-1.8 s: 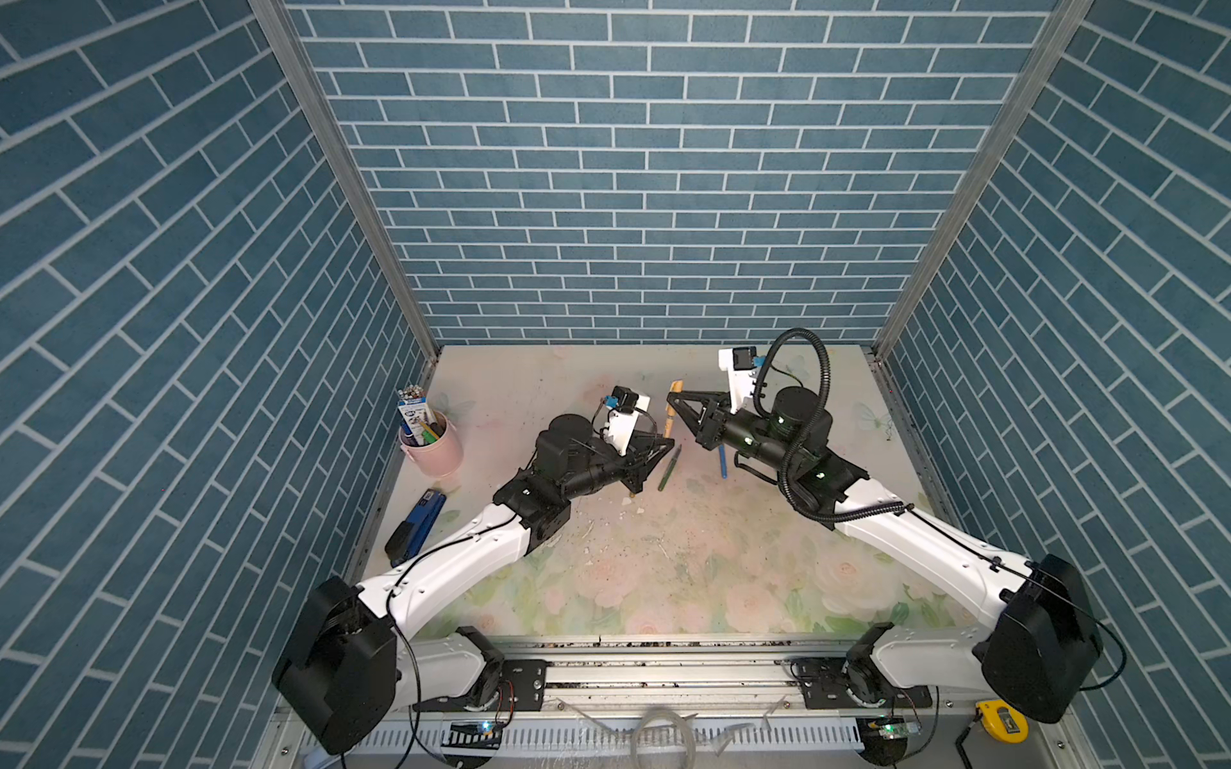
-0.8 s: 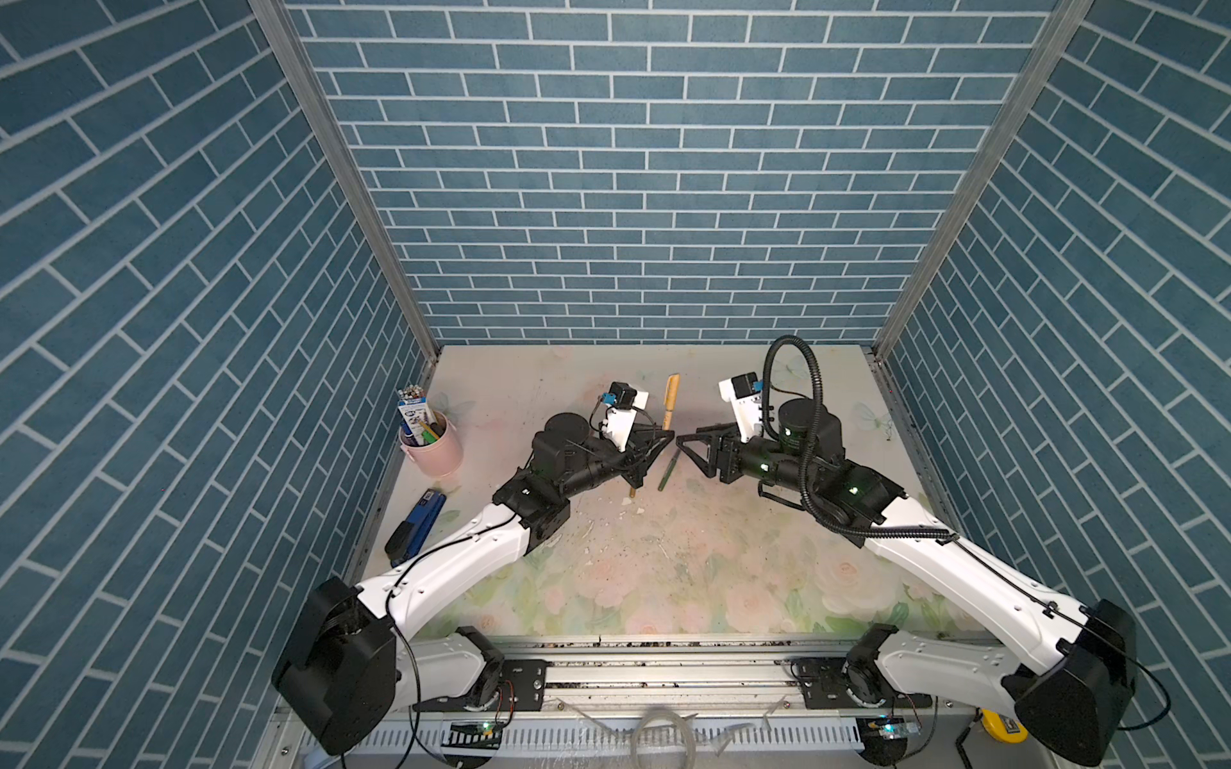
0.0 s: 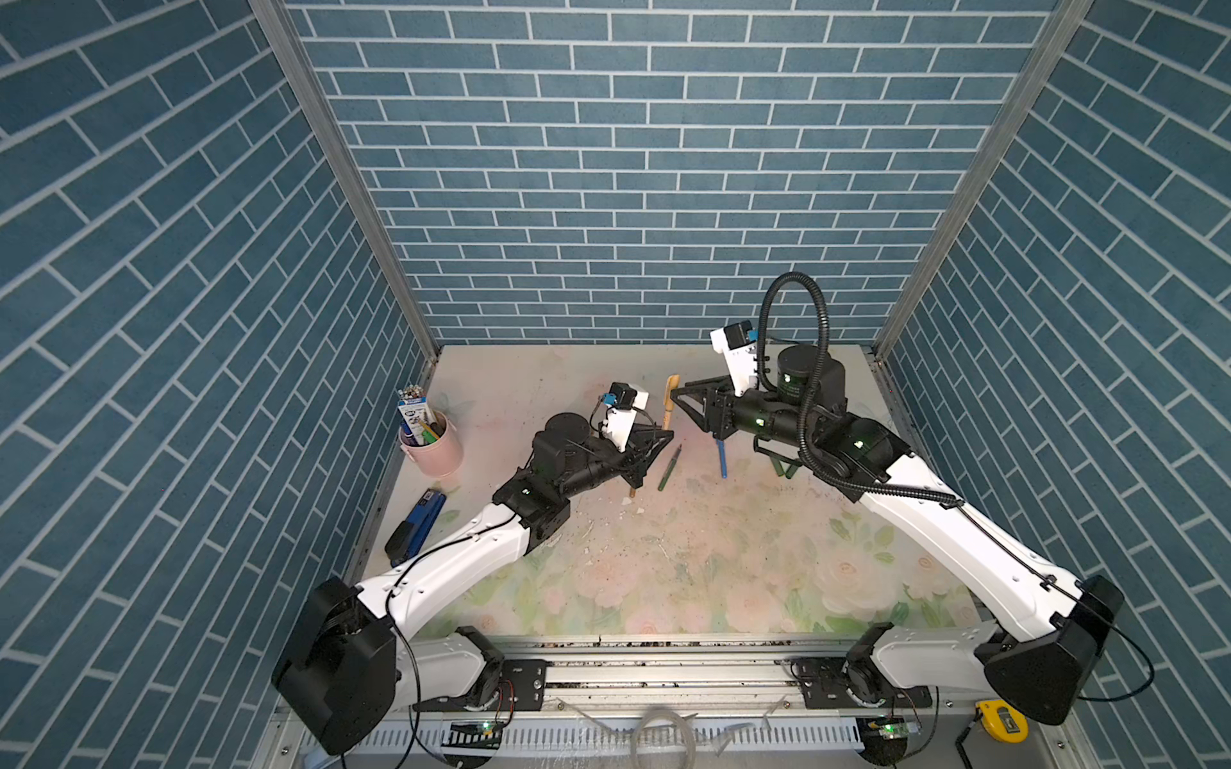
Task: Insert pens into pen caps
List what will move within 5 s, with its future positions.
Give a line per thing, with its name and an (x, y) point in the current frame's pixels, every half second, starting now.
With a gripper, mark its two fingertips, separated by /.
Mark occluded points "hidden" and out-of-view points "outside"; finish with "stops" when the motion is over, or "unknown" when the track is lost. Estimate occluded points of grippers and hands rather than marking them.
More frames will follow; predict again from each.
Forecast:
orange pen: (667, 417) (666, 417) (661, 418) (655, 419) (649, 419) (644, 417) (637, 388) (640, 390) (642, 392) stops
orange pen cap: (671, 390) (670, 391) (664, 392) (658, 393) (651, 393) (646, 390) (635, 361) (639, 363) (640, 365) (643, 372) (652, 369)
robot's left gripper: (668, 431)/(672, 435) (668, 431)/(672, 435) (663, 433)/(668, 437) (656, 432)/(660, 435) (650, 434)/(653, 437) (646, 431)/(650, 434) (642, 405)/(646, 408) stops
robot's right gripper: (674, 392)/(686, 387) (670, 384)/(674, 383) (665, 387)/(668, 386) (657, 389)/(660, 388) (651, 393)/(654, 392) (646, 387)/(649, 386) (643, 393)/(659, 384) (630, 364)/(646, 356) (628, 363)/(640, 356) (631, 364)/(635, 362) (639, 366)/(643, 364)

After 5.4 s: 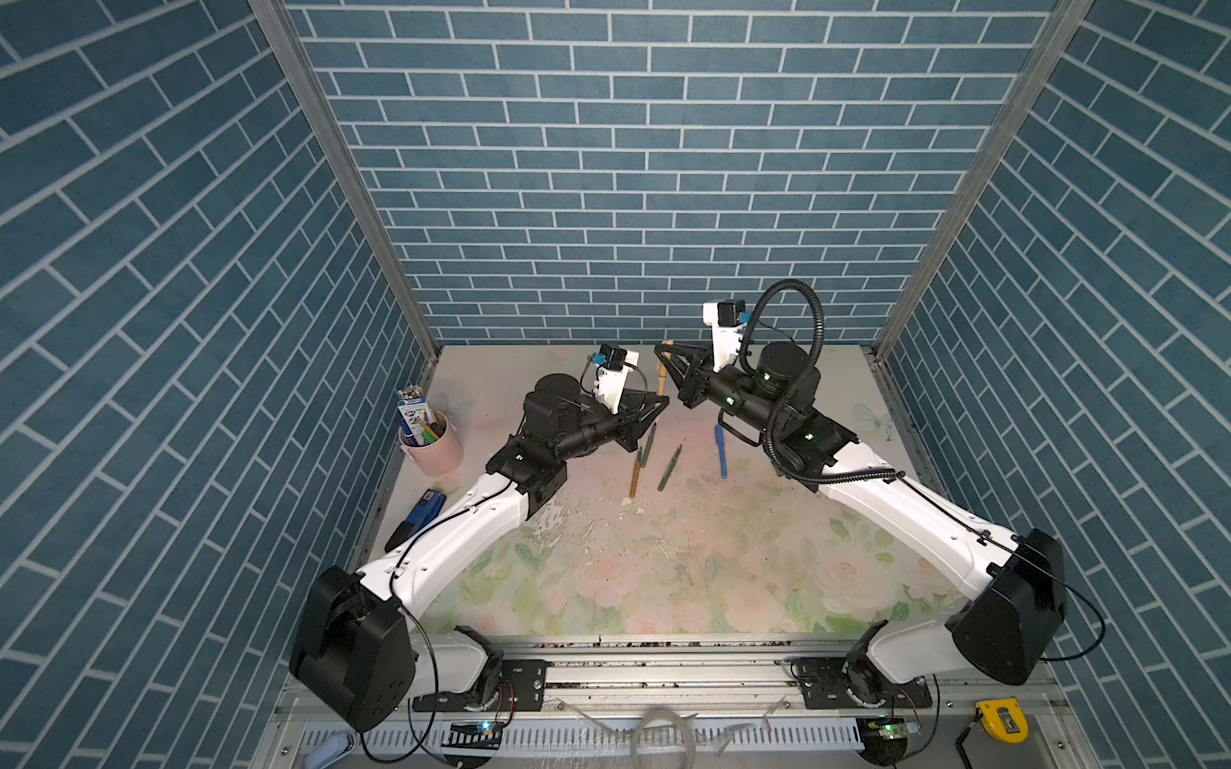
orange pen: (662, 383) (671, 381) (660, 388) (656, 390) (657, 390) (676, 406) (705, 433) (735, 459) (742, 459) (729, 459) (729, 459)
orange pen cap: (665, 356) (675, 354) (663, 361) (658, 363) (659, 363) (677, 381) (706, 409) (735, 438) hidden (729, 438) (729, 438)
robot's left gripper: (661, 392)/(665, 395) (670, 389)/(674, 392) (669, 406)/(673, 408) (662, 402)/(666, 405) (665, 406)/(668, 409) (646, 398)/(677, 421) (615, 386)/(654, 402) (610, 394)/(649, 400) (614, 402)/(652, 407) (612, 405)/(651, 412) (625, 409)/(649, 412)
robot's right gripper: (654, 355)/(657, 354) (663, 357)/(666, 355) (661, 365)/(665, 364) (648, 399)/(659, 394) (647, 396)/(654, 392) (653, 386)/(656, 384) (725, 382)/(729, 383) (733, 452)/(736, 453) (739, 453)/(743, 454) (734, 453)/(741, 455) (756, 449)/(763, 450)

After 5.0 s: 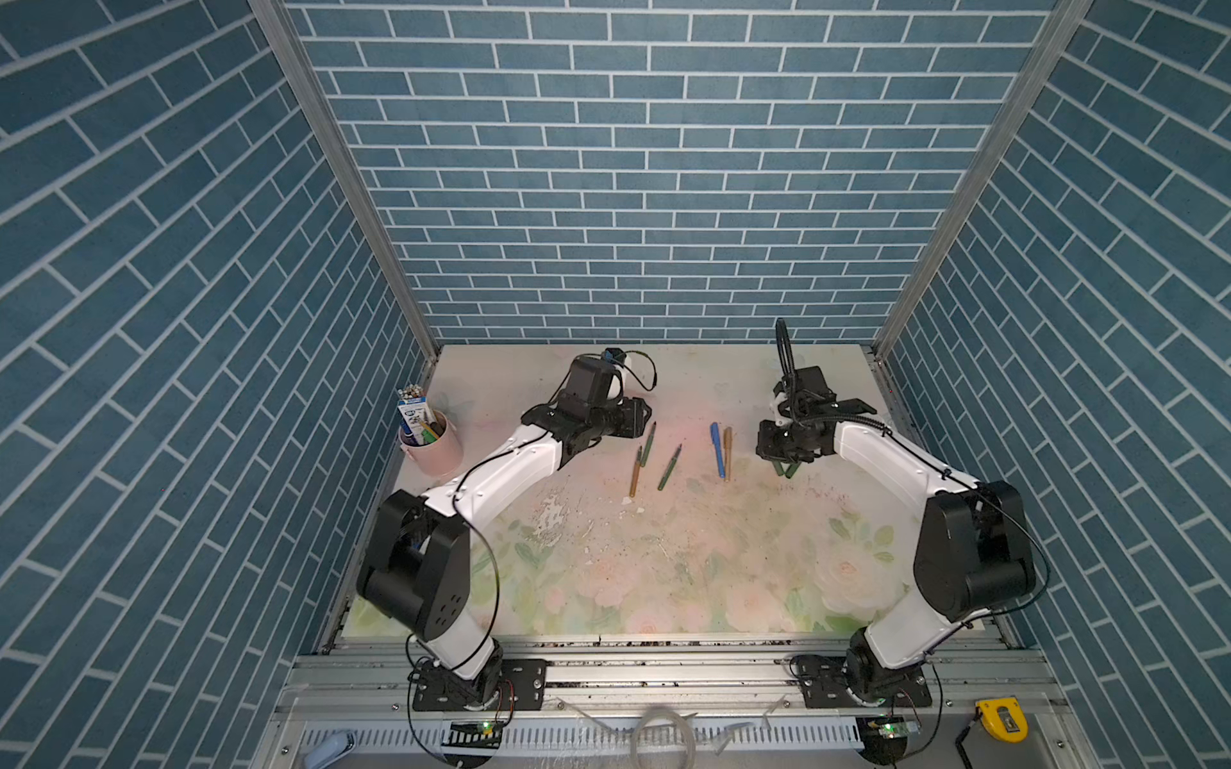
green pen: (669, 467) hidden hidden hidden hidden (712, 419) (709, 420) (706, 421) (698, 415) (690, 410) (702, 419)
robot's left gripper: (628, 411)/(651, 413) (656, 471)/(675, 481) (658, 479)/(666, 483) (662, 482)/(666, 484) (698, 448)/(701, 450) (704, 444)/(708, 446) (705, 444)/(710, 447) (709, 444)/(713, 447) (702, 438)/(705, 440) (695, 431)/(699, 434) (708, 443)/(712, 446)
robot's right gripper: (758, 451)/(765, 452) (761, 465)/(768, 466) (761, 469)/(767, 470) (752, 461)/(760, 463) (726, 422)/(741, 423) (707, 414)/(709, 413) (703, 418)/(705, 417) (694, 421)/(696, 420) (711, 409)/(720, 409) (774, 434)/(783, 436) (782, 462)/(791, 463)

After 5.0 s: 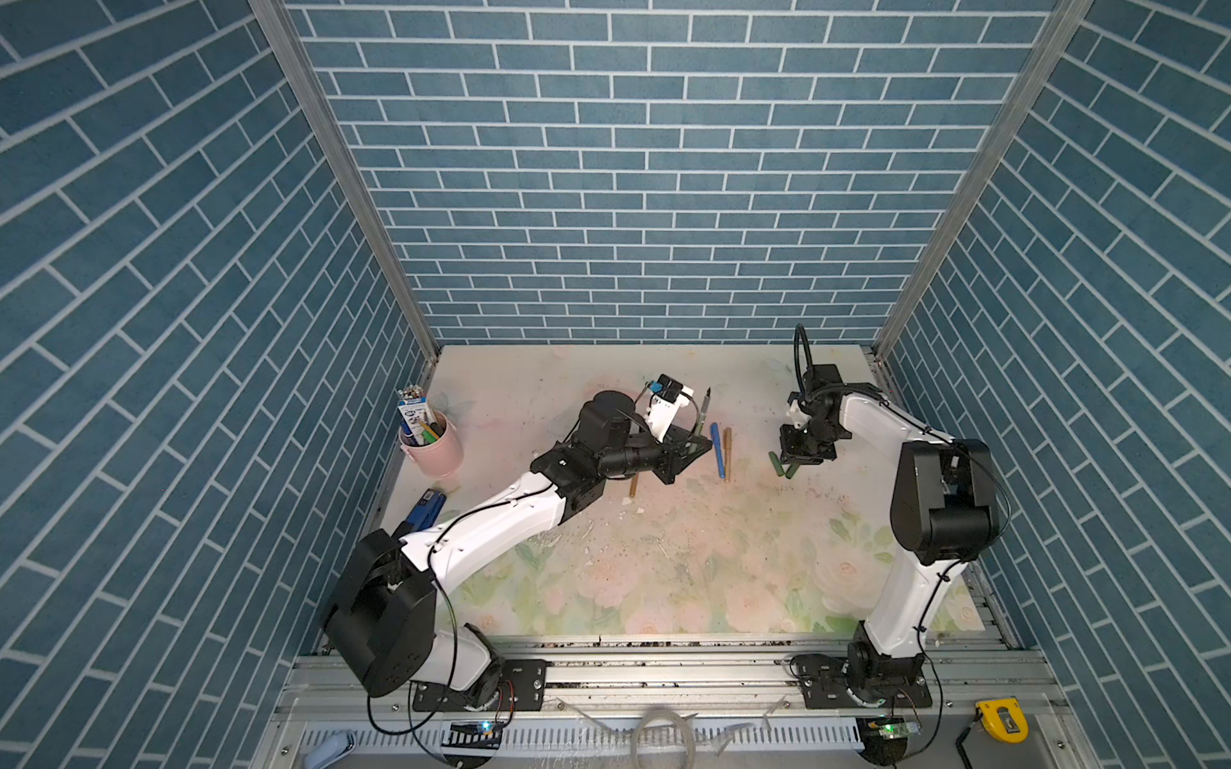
green pen cap: (777, 463) (777, 463) (777, 463) (777, 463) (777, 463) (777, 463) (773, 462) (769, 461) (766, 461) (766, 461) (761, 434)
robot's left gripper: (708, 442)/(711, 445) (714, 452)/(718, 455) stops
robot's right gripper: (782, 461)/(791, 462) (774, 461)/(782, 462) (774, 460)/(781, 461) (772, 458)/(782, 459) (776, 455)/(785, 457) (779, 453)/(786, 455) (776, 459)/(782, 460) (771, 459)/(777, 461) (767, 458)/(773, 460) (761, 461)/(765, 462) (757, 444)/(761, 445)

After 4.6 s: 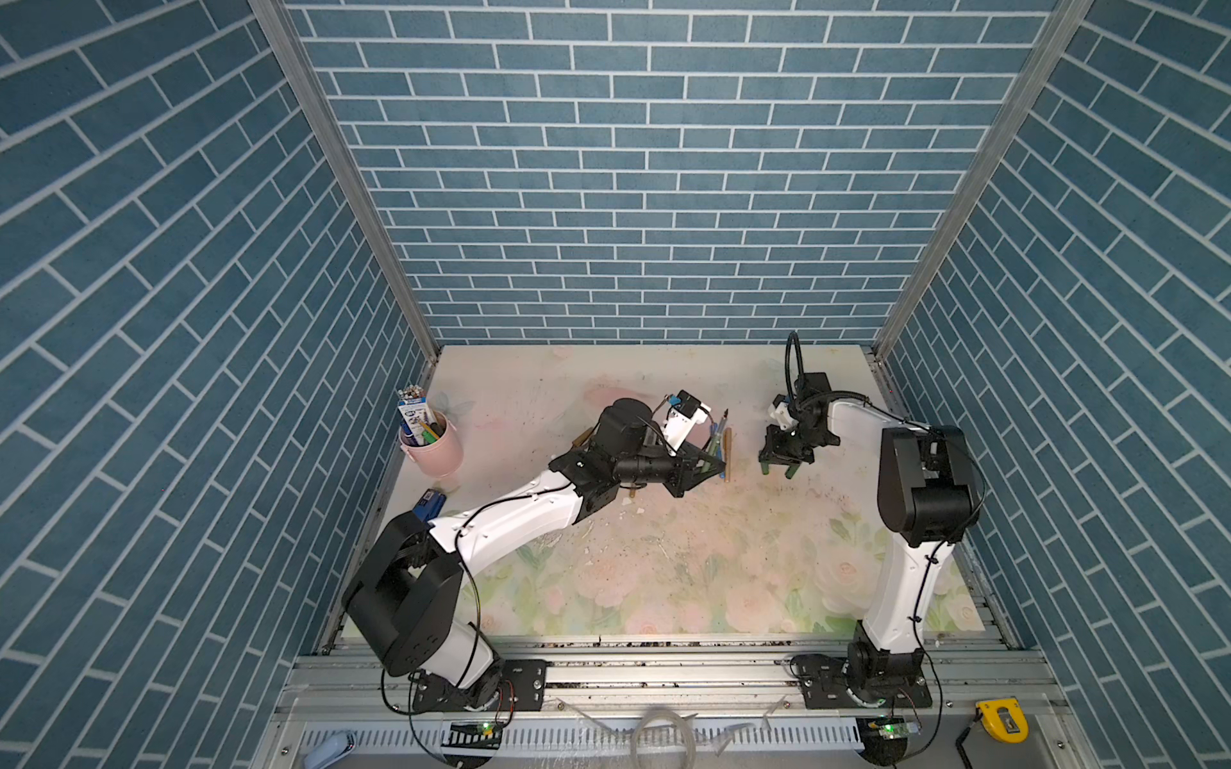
green pen: (717, 436) (710, 431) (704, 429) (704, 429) (704, 427) (701, 424) (694, 423) stops
green pen cap: (766, 461) (760, 427) (731, 375) (721, 372) (716, 382) (712, 389) (702, 394) stops
robot's left gripper: (721, 464)/(724, 467) (712, 456)/(716, 459) (708, 452)/(711, 455) (708, 452)/(712, 455) (708, 452)/(712, 455) (707, 452)/(710, 455) (700, 446)/(704, 448) (695, 440)/(699, 442) stops
robot's right gripper: (759, 460)/(764, 461) (756, 424)/(760, 425) (732, 371)/(735, 370) (721, 369)/(723, 368) (716, 383)/(718, 383) (712, 390)/(714, 390) (697, 398)/(699, 397) (678, 412)/(684, 409) (691, 400)/(704, 395) (690, 385)/(697, 383) (685, 388)/(688, 387)

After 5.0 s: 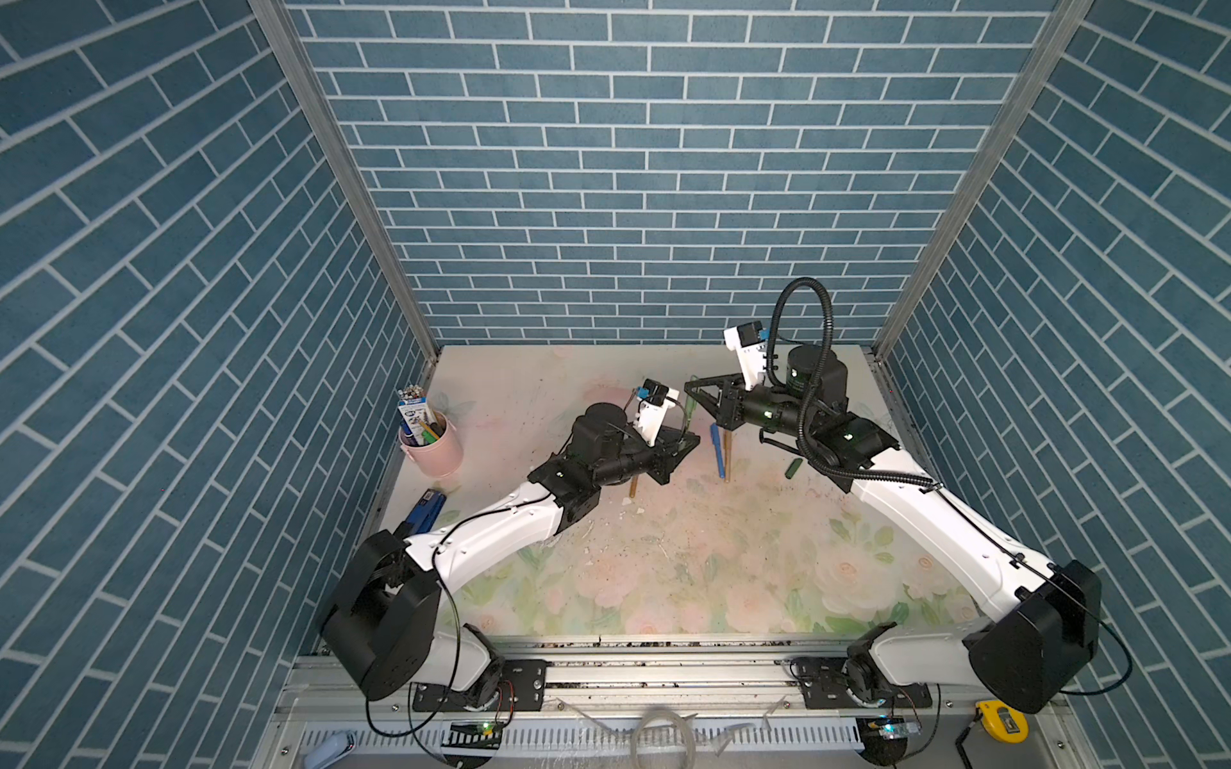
green pen: (687, 419) (696, 398) (692, 390) (689, 386) (689, 376) (678, 380) (684, 383) (698, 373) (700, 467) (706, 458) (706, 456)
green pen cap: (692, 394) (702, 369) (696, 363) (692, 360) (691, 347) (680, 353) (686, 355) (704, 342) (700, 444) stops
robot's left gripper: (694, 435)/(698, 438) (703, 411)/(707, 414) (700, 400)/(704, 403) (696, 396)/(700, 398) (688, 381)/(692, 383) (691, 397)/(695, 399) (693, 402)/(701, 408) (627, 408)/(666, 421) (603, 416)/(630, 416) (643, 444)/(661, 447) (641, 460)/(658, 464)
robot's right gripper: (685, 388)/(688, 387) (696, 370)/(699, 368) (692, 362)/(695, 361) (687, 361)/(690, 360) (672, 378)/(678, 375) (672, 393)/(682, 387) (671, 390)/(673, 388) (693, 371)/(695, 371) (696, 460)/(699, 461) (703, 450)/(708, 451) (702, 450)/(710, 453)

